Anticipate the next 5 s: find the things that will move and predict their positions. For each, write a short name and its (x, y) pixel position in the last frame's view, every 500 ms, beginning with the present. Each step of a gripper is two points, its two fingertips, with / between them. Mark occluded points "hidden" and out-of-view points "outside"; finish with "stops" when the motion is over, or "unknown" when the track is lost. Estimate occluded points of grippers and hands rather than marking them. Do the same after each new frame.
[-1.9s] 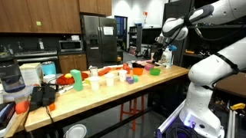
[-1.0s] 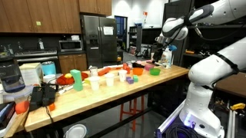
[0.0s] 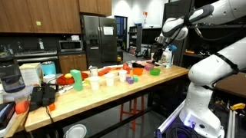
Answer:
gripper: (156, 63)/(153, 64) (156, 63)/(153, 64) (156, 63)/(153, 64) (156, 63)/(153, 64) (156, 63)/(153, 64) (156, 63)/(153, 64) (156, 63)/(153, 64) (157, 57)/(155, 59) (153, 44)/(154, 48) (146, 37)/(149, 41) (137, 38)/(142, 41)

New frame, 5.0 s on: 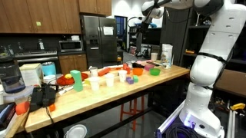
gripper: (137, 38)/(142, 41) (133, 44)/(139, 46) (133, 45)/(140, 46) (133, 44)/(140, 44) (133, 44)/(140, 44) (134, 44)/(141, 43) (133, 46)/(140, 45) (126, 57)/(134, 56) (125, 62)/(133, 61) (122, 65)/(130, 63) (121, 66)/(128, 64)

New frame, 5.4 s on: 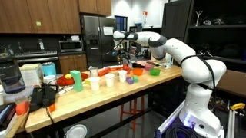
gripper: (122, 65)/(129, 64) (123, 61)/(130, 59) (122, 65)/(129, 63) (121, 69)/(128, 67) (121, 69)/(129, 67) (121, 68)/(129, 66) (123, 69)/(130, 67) (124, 69)/(131, 66) (125, 69)/(131, 67) stops

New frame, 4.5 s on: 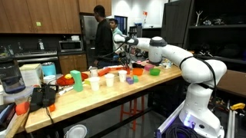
orange arch block: (127, 69) (127, 69) (127, 69) (127, 69) (127, 69) (127, 69) (130, 65) (134, 61) (136, 56) (136, 53) (131, 55)
gripper: (127, 69)/(129, 68) (126, 69)/(131, 68) (123, 69)/(131, 67) (124, 70)/(131, 67) (126, 70)/(130, 69) (126, 70)/(130, 69) (129, 64)/(132, 63) (132, 57)/(135, 55) (133, 53)/(136, 51) (134, 48)/(137, 47) (130, 50)/(133, 49)

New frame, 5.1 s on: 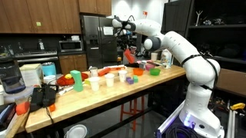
orange arch block: (129, 56) (128, 57) (134, 48) (138, 41) (133, 39) (125, 38) (123, 39) (118, 46) (113, 52) (108, 53) (110, 56)
gripper: (127, 51)/(131, 50) (126, 52)/(130, 51) (133, 45)/(136, 44) (135, 35)/(138, 34) (130, 34)/(133, 32) (122, 31)/(125, 30) (122, 30)/(125, 30) (115, 41)/(118, 41) (112, 46)/(115, 47) (107, 46)/(110, 47) (108, 49)/(111, 49)

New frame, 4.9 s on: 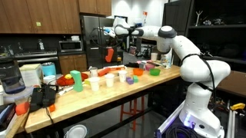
orange arch block: (110, 55) (110, 58) (108, 60) (105, 62) (104, 63) (104, 63) (105, 62) (107, 60) (105, 63) (100, 68) (97, 69)
orange rectangular block: (104, 71) (104, 71) (104, 72) (100, 73) (99, 73) stops
gripper: (108, 48)/(111, 49) (108, 53)/(111, 53) (106, 54)/(110, 54) (103, 58)/(107, 58) (103, 58)/(106, 59) (103, 58)/(106, 59) (105, 57)/(109, 57) (108, 53)/(112, 53) (103, 59)/(107, 59) (98, 63)/(101, 63) (95, 64)/(99, 64)

